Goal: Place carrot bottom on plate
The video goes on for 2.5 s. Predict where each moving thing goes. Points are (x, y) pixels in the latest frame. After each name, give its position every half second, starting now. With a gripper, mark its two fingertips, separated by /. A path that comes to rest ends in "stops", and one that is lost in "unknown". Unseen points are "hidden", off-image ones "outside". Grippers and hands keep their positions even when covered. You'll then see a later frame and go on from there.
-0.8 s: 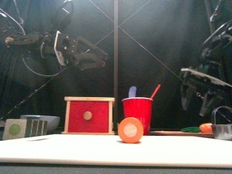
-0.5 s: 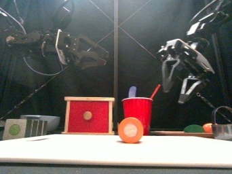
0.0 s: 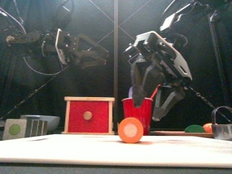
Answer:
orange toy carrot bottom: (130, 130) (130, 130) (130, 130) (145, 117) (169, 106) (191, 104)
left gripper: (108, 53)/(105, 62) (106, 54)/(104, 63) (104, 55)/(103, 63) (103, 53)/(102, 62) (103, 52)/(103, 61) (105, 51)/(104, 60)
right gripper: (137, 107)/(155, 120) (127, 119)/(150, 129) (117, 131)/(145, 138) (131, 121)/(157, 123) (157, 109)/(179, 107) (181, 106)/(198, 103)

